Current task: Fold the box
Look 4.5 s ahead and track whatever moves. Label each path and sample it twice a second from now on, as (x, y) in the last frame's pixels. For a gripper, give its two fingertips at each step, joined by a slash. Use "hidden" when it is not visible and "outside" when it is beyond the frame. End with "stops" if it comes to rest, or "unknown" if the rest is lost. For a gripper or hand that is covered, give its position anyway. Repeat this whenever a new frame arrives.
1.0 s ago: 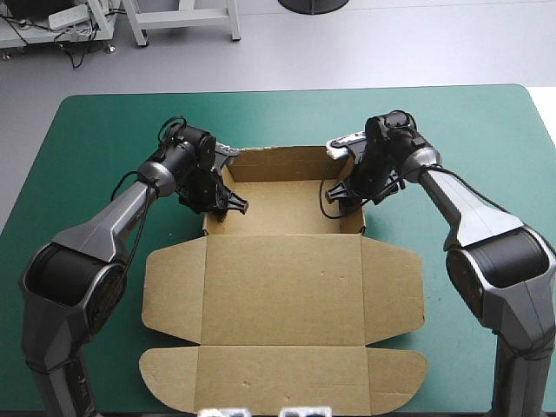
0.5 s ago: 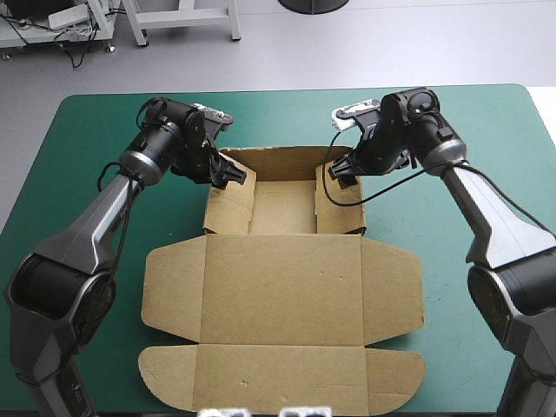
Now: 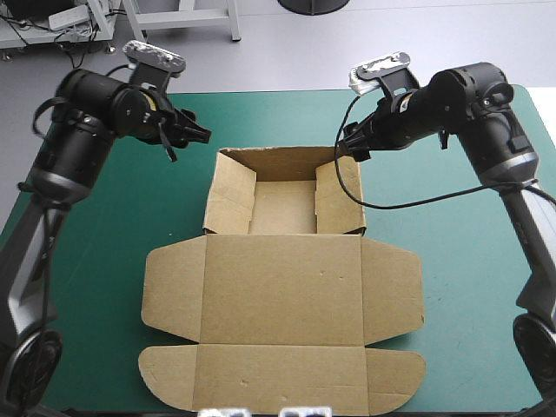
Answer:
brown cardboard box: (283, 278) (283, 278) (283, 278) (317, 264) (410, 226) (449, 219) (470, 221) stops
left gripper: (181, 141)/(192, 117) (113, 200)/(119, 177) (78, 290)/(80, 266) (71, 303)/(76, 275) (75, 304)/(81, 277) (79, 304)/(86, 278) (83, 304)/(91, 278) (81, 302)/(86, 277) (78, 300)/(81, 276) (76, 298)/(75, 275)
right gripper: (348, 133)/(361, 159) (346, 152)/(361, 169) (340, 196)/(354, 194) (373, 197)/(382, 195) (462, 154)/(472, 152) (504, 125)/(516, 127) (530, 100)/(545, 107) (502, 150)/(515, 163) (470, 205)/(480, 224) (438, 261)/(446, 286)

